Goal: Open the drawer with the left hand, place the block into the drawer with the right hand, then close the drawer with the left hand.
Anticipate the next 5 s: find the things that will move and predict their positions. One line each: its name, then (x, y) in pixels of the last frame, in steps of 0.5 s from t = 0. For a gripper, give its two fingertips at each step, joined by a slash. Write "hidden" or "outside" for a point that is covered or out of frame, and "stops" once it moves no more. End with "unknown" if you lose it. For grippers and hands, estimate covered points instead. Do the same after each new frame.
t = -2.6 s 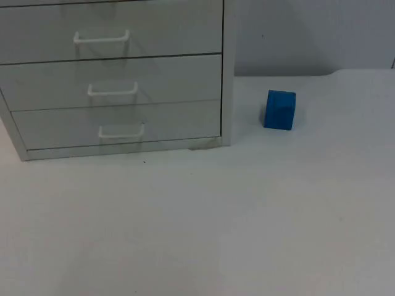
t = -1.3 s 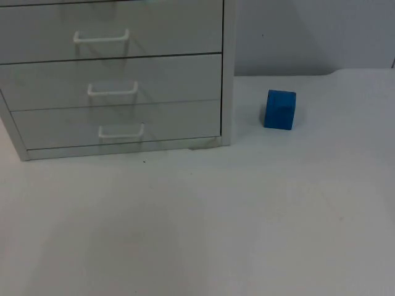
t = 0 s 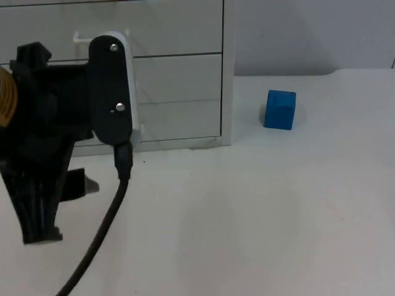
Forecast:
gray drawer with white handle: (120, 125) (120, 125) (120, 125) (120, 126) (120, 127) (120, 153) (120, 171) stops
robot's left gripper: (82, 147)/(85, 190) (103, 148)/(106, 183) (120, 142)/(121, 173) (124, 142)/(122, 171) (120, 144)/(120, 148) (115, 225)/(115, 229) (120, 248)/(120, 260) (127, 223)/(137, 285) (134, 142)/(178, 199) outside/(21, 104) outside

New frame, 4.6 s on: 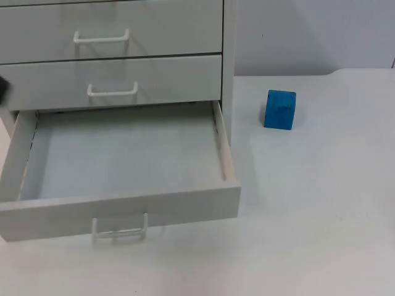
blue block: (280, 110) (280, 110) (280, 110) (280, 110) (280, 110) (280, 110) (278, 110) (299, 76) (357, 60) (387, 83) (389, 115)
robot's right gripper: outside outside outside outside (392, 75)/outside (297, 96)/(325, 75) (265, 118)/(283, 101) (294, 83)/(314, 72) (350, 62)/(379, 54) outside outside

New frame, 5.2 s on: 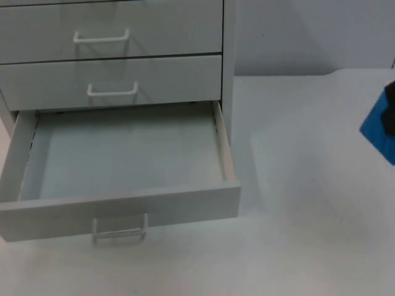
blue block: (390, 128) (274, 129) (158, 131) (148, 148) (138, 166) (135, 173) stops
robot's right gripper: (393, 125)/outside (293, 169)/(336, 155) (136, 128)/(172, 115) (109, 157)/(142, 144) (114, 168)/(155, 156) (119, 136)/(165, 123) (167, 182)/(214, 161) (237, 215)/(282, 191) (388, 161)/outside outside outside

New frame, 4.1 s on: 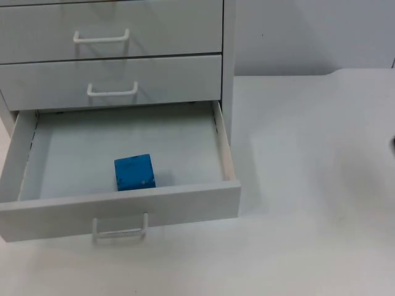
gray drawer with white handle: (120, 169) (120, 169) (120, 169) (120, 169) (120, 169) (120, 169) (120, 169) (120, 169) (120, 166) (120, 149) (120, 135)
blue block: (135, 173) (135, 173) (135, 173) (135, 173) (135, 173) (135, 173) hidden hidden (134, 167) (132, 133) hidden
robot's left gripper: outside outside outside outside outside outside (69, 188)/(69, 188) (110, 221)/(110, 221) (99, 214)/(99, 214) (105, 167)/(105, 167) (101, 134)/(101, 134)

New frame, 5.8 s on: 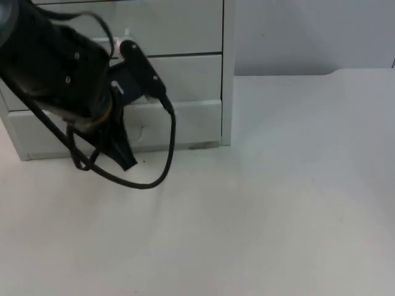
robot's left gripper: (104, 127)/(104, 127) (120, 151)/(120, 151) (92, 157)/(92, 157) outside outside outside outside outside outside outside outside

